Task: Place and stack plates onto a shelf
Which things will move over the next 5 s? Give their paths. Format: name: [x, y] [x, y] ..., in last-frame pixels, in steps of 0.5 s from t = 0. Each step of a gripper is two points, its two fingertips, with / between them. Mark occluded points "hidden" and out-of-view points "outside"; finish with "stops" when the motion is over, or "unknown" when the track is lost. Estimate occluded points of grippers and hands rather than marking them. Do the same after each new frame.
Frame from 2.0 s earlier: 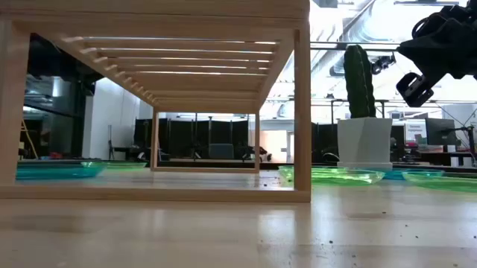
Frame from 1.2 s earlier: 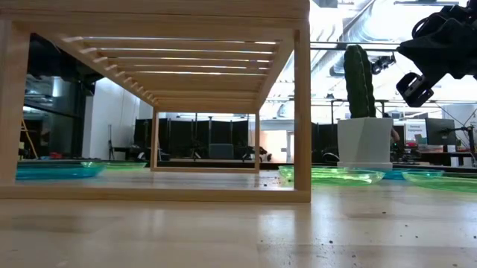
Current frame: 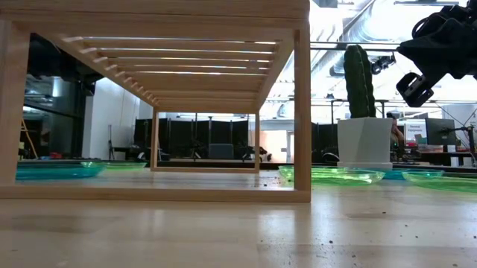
robot's right gripper: [400, 53]/[400, 53] [400, 53]/[400, 53] [400, 53]/[400, 53] [392, 49]/[392, 49] [373, 13]/[373, 14] [375, 95]/[389, 106] [363, 147]/[381, 155] [363, 174]/[379, 179] [363, 177]/[371, 179] [362, 173]/[362, 173] [401, 127]/[401, 127]

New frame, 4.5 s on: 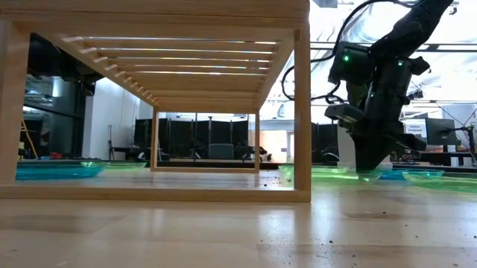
robot's right gripper: [362, 173]/[362, 173] [401, 127]/[401, 127] [377, 143]/[381, 146] [362, 170]/[374, 176] [352, 178]/[360, 184] [363, 165]/[363, 165] [381, 103]/[381, 103] [341, 23]/[341, 26] [348, 8]/[350, 40] [372, 111]/[392, 129] [354, 162]/[377, 173]

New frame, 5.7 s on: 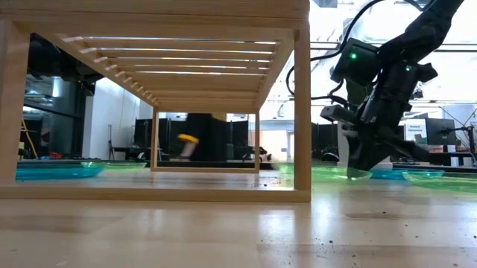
green plastic plate: [321, 173] [330, 171] [327, 173] [324, 175] [322, 175] [312, 175] [301, 173] [313, 151] hidden hidden hidden
robot's right gripper: [358, 185]/[359, 185] [363, 166]/[363, 166] [366, 142]/[366, 142] [369, 160]/[377, 166] [350, 164]/[365, 176] [345, 180]/[354, 187] [338, 173]/[338, 173] [346, 147]/[346, 147] [374, 100]/[374, 100] [312, 44]/[312, 44] [245, 68]/[245, 68]

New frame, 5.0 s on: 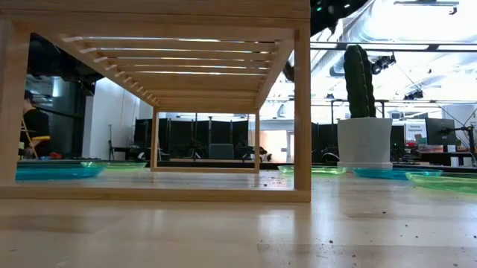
robot's left gripper: [132, 64]/[132, 64] [132, 64]/[132, 64] [132, 64]/[132, 64] [132, 64]/[132, 64] [132, 64]/[132, 64] outside [118, 25]/[122, 19] [92, 96]/[96, 95] [87, 131]/[90, 129] [83, 150]/[85, 149] [85, 162]/[86, 161]
robot's right gripper: [245, 68]/[245, 68] [236, 89]/[236, 89] [238, 90]/[239, 91] [244, 79]/[255, 90] [288, 22]/[296, 37] outside/[312, 6] outside/[310, 3] outside/[312, 5] outside/[315, 11] stops

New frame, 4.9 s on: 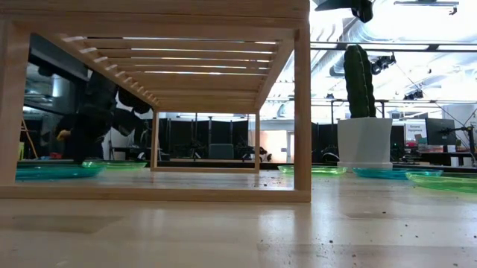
blue plastic plate: [54, 172] [55, 172] [64, 165] [63, 169] [72, 163] [66, 161] [70, 156] [83, 143] [111, 103] [132, 62] hidden
robot's left gripper: [87, 160]/[88, 159] [80, 167]/[80, 166] [78, 166]/[78, 166] [77, 162]/[77, 162] [82, 149]/[82, 149] [73, 145]/[73, 145] [75, 136]/[75, 136] [77, 122]/[77, 122] [97, 90]/[97, 90] [106, 55]/[106, 55] [129, 10]/[129, 10]
robot's right gripper: outside/[315, 11] outside/[315, 12] outside/[315, 12] outside/[315, 12] outside/[315, 12] outside/[315, 12] outside/[315, 12] outside/[315, 12] outside/[315, 12] outside/[315, 11] outside

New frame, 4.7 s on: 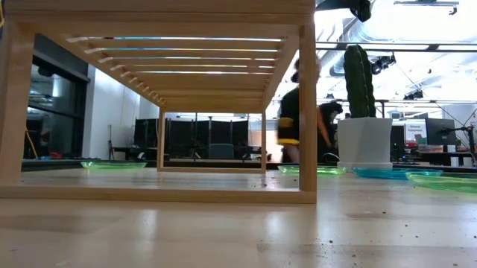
blue plastic plate: [142, 43] hidden hidden hidden [198, 31] [200, 42] [202, 54] stops
robot's left gripper: [115, 39]/[115, 39] outside outside [156, 8]/[156, 8] [158, 37]/[158, 37] [162, 58]/[162, 58] [161, 58]/[164, 56] [159, 41]/[166, 32] outside outside outside
robot's right gripper: outside/[314, 10] outside outside outside outside outside outside outside outside outside/[307, 2] [409, 114]/[430, 117]

